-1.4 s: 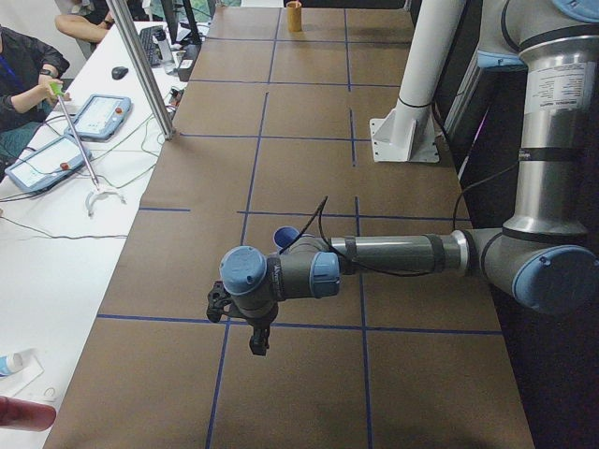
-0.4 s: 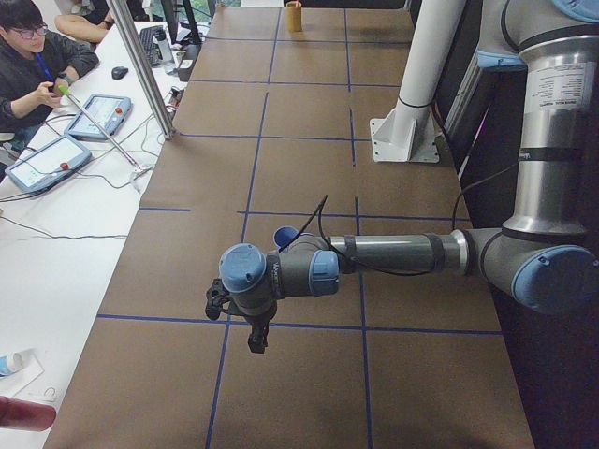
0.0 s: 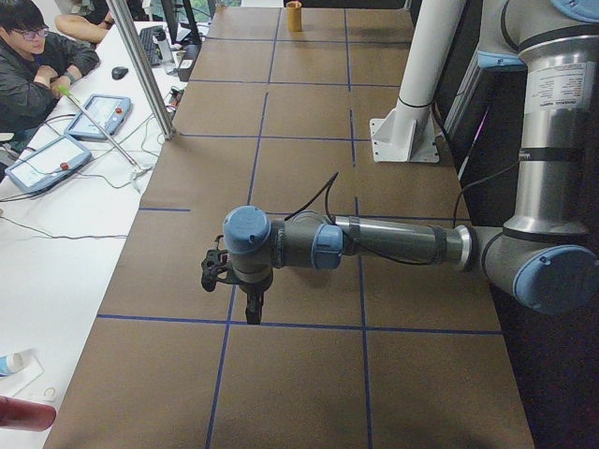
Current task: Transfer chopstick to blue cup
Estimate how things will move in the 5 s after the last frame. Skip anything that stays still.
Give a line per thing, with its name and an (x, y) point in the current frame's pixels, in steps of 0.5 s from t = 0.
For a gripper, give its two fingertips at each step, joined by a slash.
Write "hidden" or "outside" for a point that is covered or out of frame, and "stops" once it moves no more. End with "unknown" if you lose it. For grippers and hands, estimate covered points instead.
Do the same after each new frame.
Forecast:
blue cup: hidden hidden hidden (288, 244) (288, 244) (287, 244) (286, 214) (285, 179) (284, 145) (286, 124) (291, 128)
robot's left gripper: (258, 317)/(262, 283) (262, 278)/(263, 248) (273, 259)/(272, 232) (283, 260)/(282, 235) (286, 260)/(285, 238) (286, 251)/(286, 246) (286, 221)/(286, 220) (279, 151)/(279, 150) (283, 126)/(283, 125) (290, 126)/(290, 125) (294, 129)/(293, 127)

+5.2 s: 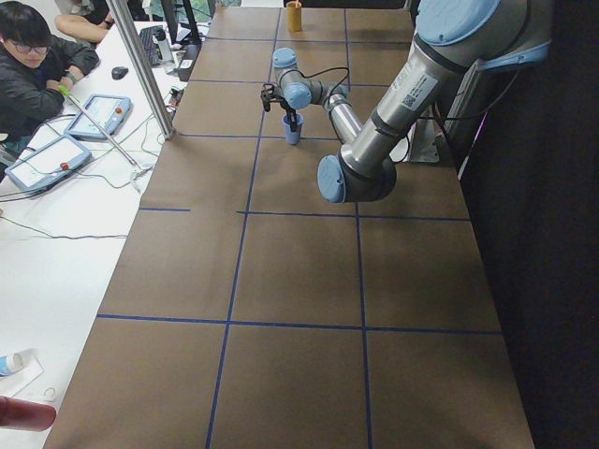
robot's left gripper: (295, 131)/(293, 124) (294, 129)/(291, 112) (289, 129)/(286, 111) (285, 135)/(282, 116) (286, 133)/(283, 114) (287, 134)/(285, 114) (288, 133)/(285, 113) (289, 131)/(286, 112) stops

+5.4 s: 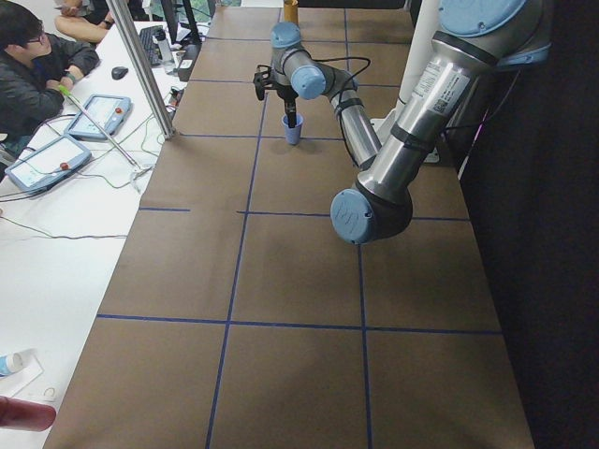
pink chopstick: hidden hidden hidden hidden hidden hidden (286, 62) (292, 89) (296, 106) (298, 111) (301, 116)
robot's left gripper: (292, 128)/(290, 108) (293, 128)/(290, 108) (293, 129)/(290, 109) (283, 144)/(281, 123) (267, 181)/(270, 158) (261, 226)/(269, 200) (260, 241)/(269, 214) (261, 245)/(269, 218) stops
robot's right gripper: outside outside outside outside outside (286, 8)/(286, 7) (304, 52)/(305, 51) (306, 86)/(307, 85) (306, 95)/(307, 94) (308, 95)/(309, 94) (307, 93)/(312, 84)

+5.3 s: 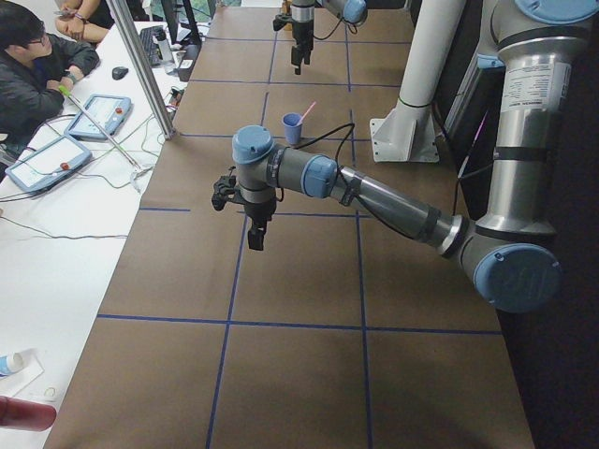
robot's left gripper: (259, 250)/(268, 223) (254, 302)/(264, 270) (259, 322)/(267, 288) (266, 326)/(272, 292) (268, 328)/(274, 293) (274, 333)/(280, 298) (275, 338)/(280, 303) stops
robot's right gripper: (299, 74)/(307, 65) (287, 29)/(291, 21) (286, 4)/outside outside outside outside (302, 2)/outside stops

